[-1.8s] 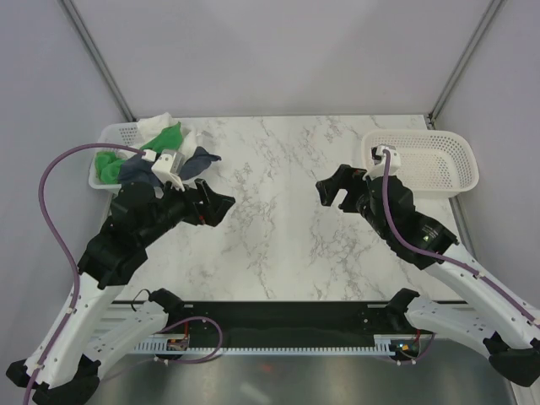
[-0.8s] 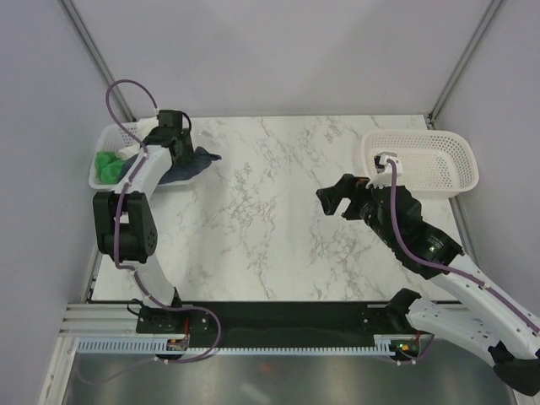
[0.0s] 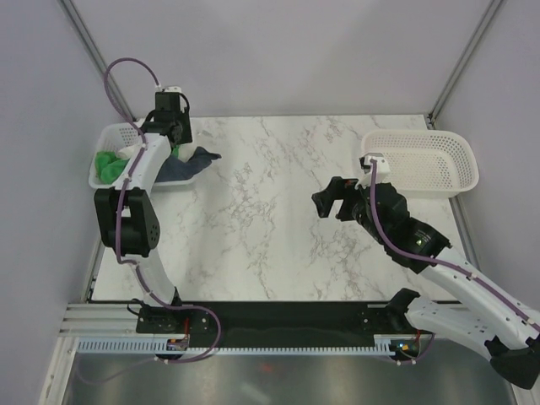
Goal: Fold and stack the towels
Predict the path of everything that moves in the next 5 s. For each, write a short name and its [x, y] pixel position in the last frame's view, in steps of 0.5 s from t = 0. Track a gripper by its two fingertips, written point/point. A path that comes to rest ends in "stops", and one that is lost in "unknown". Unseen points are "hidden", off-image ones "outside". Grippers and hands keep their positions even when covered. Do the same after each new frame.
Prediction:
green towel: [142, 154] [142, 154] [171, 123] [216, 126] [257, 193] [256, 211] [256, 214] [270, 222] [279, 225] stops
robot's left gripper: [171, 138]/[185, 137] [177, 148]/[177, 148] [171, 86]/[171, 86] [253, 71]/[253, 71] [295, 202]/[295, 202] [279, 198]/[279, 198] [278, 202]/[278, 202] [263, 200]/[277, 202] [255, 238]/[267, 238] [275, 231]/[285, 232] [283, 238]/[292, 238]
robot's right gripper: [314, 195]/[341, 194] [316, 194]/[344, 192] [309, 198]/[336, 195] [325, 181]/[352, 177] [314, 211]/[332, 202] [290, 236]/[304, 225] [288, 231]/[292, 228] [330, 223]/[330, 223] [352, 244]/[352, 244] stops

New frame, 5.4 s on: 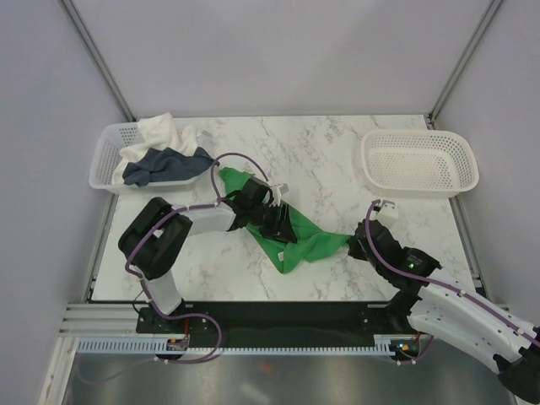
green towel: [278, 225] [278, 226] [285, 215] [305, 182] [302, 190] [298, 218] [283, 224] [283, 212] [283, 197] [279, 183] [278, 188]
robot's left gripper: [288, 241]/[297, 241] [286, 244]/[296, 244] [294, 236]/[294, 236] [259, 130]/[259, 130] [232, 121]/[232, 121] [237, 160]/[237, 160] [223, 171]/[223, 171] [211, 153]/[211, 153] [220, 110]/[220, 110] [237, 102]/[237, 102] [238, 105]/[238, 105]
robot's right gripper: [350, 240]/[350, 240] [349, 240]/[349, 240] [349, 230]/[349, 230] [379, 135]/[379, 135] [379, 111]/[379, 111] [353, 161]/[353, 161] [351, 179]/[351, 179] [357, 156]/[357, 156] [321, 112]/[321, 112] [322, 108]/[322, 108] [319, 106]/[319, 106]

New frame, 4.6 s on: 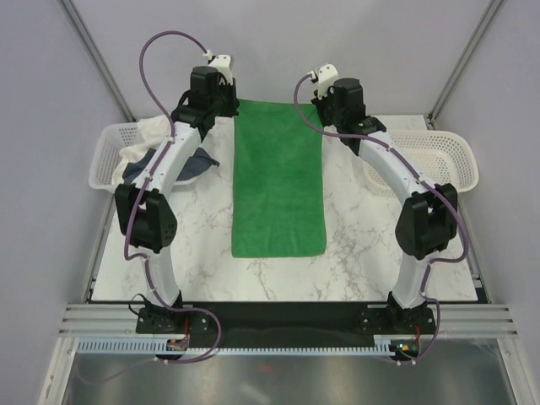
green towel: [278, 181] [278, 190] [278, 201] [279, 214] [279, 216] [278, 219] stops
robot's left gripper: [238, 103]/[238, 103] [238, 112]/[238, 112] [230, 147]/[230, 147] [241, 194]/[241, 194] [238, 213]/[238, 213] [239, 238]/[239, 238] [227, 247]/[240, 246] [228, 244]/[242, 242] [233, 251]/[242, 250] [234, 256]/[242, 253] [235, 252]/[244, 249]
robot's right gripper: [323, 107]/[323, 107] [319, 112]/[319, 112] [315, 150]/[315, 150] [317, 194]/[317, 194] [322, 212]/[322, 212] [322, 242]/[322, 242] [320, 247]/[326, 245] [321, 242]/[329, 242] [326, 249]/[328, 249] [321, 259]/[321, 259] [324, 257]/[324, 257]

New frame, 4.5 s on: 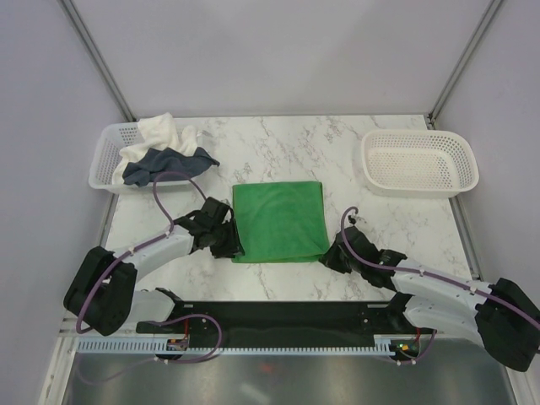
robot's left gripper: [235, 255]/[243, 253] [234, 251]/[244, 248] [237, 255]/[242, 254] [238, 255]/[238, 255] [233, 254]/[233, 254] [232, 258]/[232, 258] [234, 259]/[234, 259] [234, 260]/[234, 260] [233, 259]/[233, 259] [230, 255]/[230, 255] [227, 264]/[227, 264]
robot's right gripper: [321, 260]/[321, 260] [324, 256]/[324, 256] [325, 259]/[325, 259] [325, 258]/[325, 258] [326, 258]/[326, 258] [330, 258]/[330, 258] [324, 244]/[333, 248] [323, 250]/[332, 254] [326, 252]/[326, 252] [321, 249]/[321, 249] [325, 264]/[325, 264]

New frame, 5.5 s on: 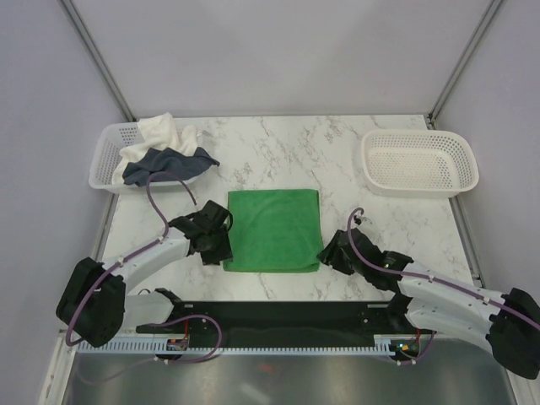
green towel: [273, 231] [273, 231] [273, 231] [273, 231] [273, 231] [274, 231] [277, 217] [287, 171] [292, 182] [289, 213] [282, 196]
robot's left gripper: [220, 261]/[231, 259] [233, 191]/[243, 190] [230, 184]/[244, 185] [228, 184]/[240, 185] [229, 187]/[239, 188] [231, 191]/[237, 192] [237, 184]/[237, 184] [239, 139]/[239, 139] [250, 164]/[250, 164] [249, 169]/[249, 169] [250, 146]/[250, 146]
robot's right gripper: [318, 256]/[329, 261] [316, 196]/[324, 198] [314, 191]/[329, 190] [310, 191]/[318, 190] [310, 192]/[316, 191] [312, 193]/[318, 192] [317, 192]/[317, 192] [335, 132]/[335, 132] [353, 158]/[353, 158] [331, 173]/[331, 173] [322, 156]/[322, 156]

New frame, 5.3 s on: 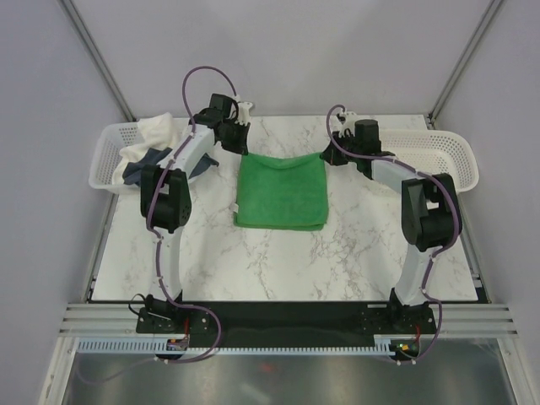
green towel: [282, 192] [281, 199] [281, 205] [280, 209] [280, 211] [281, 204] [282, 196] [282, 200] [282, 208] stops
robot's left gripper: [247, 154]/[247, 154] [242, 169]/[242, 169] [238, 182]/[238, 182] [237, 195]/[237, 195] [237, 209]/[237, 209] [243, 162]/[243, 162] [242, 160]/[242, 160] [241, 173]/[241, 173] [239, 196]/[239, 196] [238, 207]/[238, 207] [228, 210]/[238, 213]
robot's right gripper: [323, 156]/[323, 156] [328, 169]/[328, 169] [323, 191]/[323, 191] [322, 206]/[322, 206] [325, 214]/[325, 214] [323, 163]/[323, 163] [326, 161]/[326, 161] [329, 170]/[329, 170] [327, 199]/[327, 199] [328, 212]/[328, 212] [331, 217]/[337, 217]

